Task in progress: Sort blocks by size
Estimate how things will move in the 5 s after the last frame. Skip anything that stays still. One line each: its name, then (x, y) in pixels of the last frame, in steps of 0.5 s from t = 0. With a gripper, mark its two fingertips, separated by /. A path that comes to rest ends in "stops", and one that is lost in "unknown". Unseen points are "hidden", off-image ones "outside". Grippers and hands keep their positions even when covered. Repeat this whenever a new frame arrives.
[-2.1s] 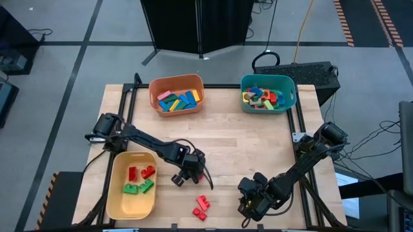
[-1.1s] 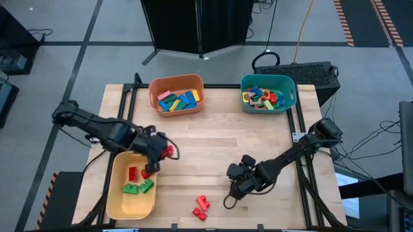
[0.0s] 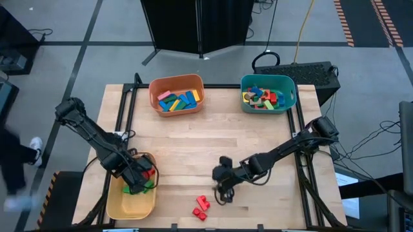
light red toy brick: (203, 202) (203, 202) (203, 202) (203, 202) (203, 202) (203, 203) (203, 203) (202, 197) (191, 185) (174, 172) (161, 169)
robot's left gripper: (141, 171)/(142, 179) (139, 175)/(142, 190) (169, 173)/(165, 190) (191, 178)/(184, 194) (205, 191)/(195, 203) (208, 197)/(199, 206) (207, 198)/(198, 206) (205, 196)/(200, 201) (200, 178)/(196, 185) (181, 165)/(179, 172) (153, 160)/(151, 168)
robot's right gripper: (212, 187)/(213, 177) (212, 204)/(208, 187) (211, 207)/(207, 191) (209, 204)/(206, 187) (228, 220)/(227, 203) (231, 226)/(233, 209) (230, 228)/(232, 211) (230, 226)/(233, 210) (227, 220)/(229, 204) (223, 213)/(225, 197) (220, 207)/(223, 192)

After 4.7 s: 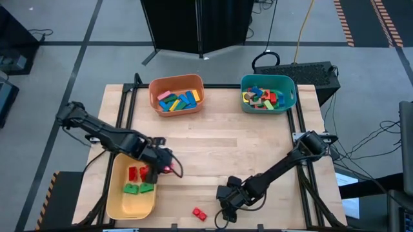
light red toy brick: (166, 167) (158, 170) (149, 172) (144, 173) (144, 172) (145, 171) (145, 170) hidden (146, 169) hidden hidden
robot's left gripper: (167, 162)/(166, 170) (147, 160)/(146, 168) (139, 164)/(138, 172) (141, 172)/(141, 180) (138, 170)/(141, 183) (142, 165)/(146, 178) (152, 162)/(154, 176) (170, 175)/(166, 191) (188, 186)/(183, 202) (197, 195)/(190, 210) (198, 202)/(190, 215)
robot's right gripper: (222, 211)/(224, 195) (219, 206)/(222, 191) (218, 206)/(222, 191) (216, 203)/(221, 188) (217, 195)/(221, 180) (209, 180)/(211, 165) (208, 174)/(213, 160) (227, 176)/(235, 161) (236, 183)/(245, 169) (236, 186)/(245, 172) (233, 177)/(242, 163)

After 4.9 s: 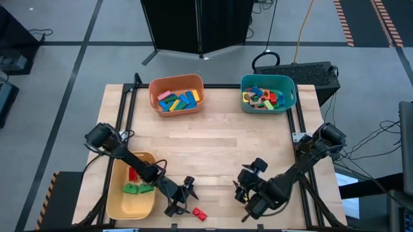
red toy brick: (199, 214) (201, 212) (202, 210) (193, 201) (179, 184) (158, 182) (137, 181) stops
robot's left gripper: (198, 200)/(190, 213) (203, 205)/(195, 218) (202, 207)/(198, 215) (202, 207)/(199, 212) (180, 182)/(179, 188) (147, 170)/(147, 176) (135, 179)/(135, 185) (136, 175)/(136, 186) (145, 171)/(144, 185) (155, 153)/(157, 166) (172, 144)/(173, 148)
robot's right gripper: (234, 181)/(243, 166) (231, 168)/(239, 154) (231, 168)/(239, 155) (233, 172)/(242, 158) (235, 174)/(244, 160) (236, 173)/(246, 159) (235, 173)/(245, 159) (235, 174)/(245, 160) (233, 165)/(243, 151) (248, 150)/(252, 143) (267, 132)/(267, 131)

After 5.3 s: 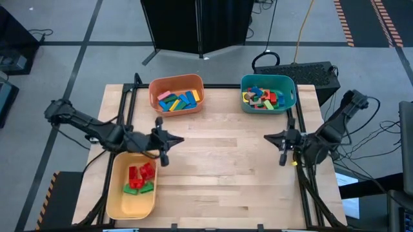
robot's left gripper: (184, 140)/(184, 140) (191, 133)/(191, 133) (186, 132)/(186, 132) (172, 130)/(172, 130) (169, 130)/(169, 130) (160, 128)/(160, 128) (155, 127)/(155, 128) (155, 128)/(155, 128) (160, 133)/(160, 133) stops
robot's right gripper: (265, 136)/(265, 136) (260, 138)/(260, 138) (254, 140)/(254, 140) (252, 137)/(252, 137) (250, 135)/(250, 135) (257, 133)/(257, 133) stops

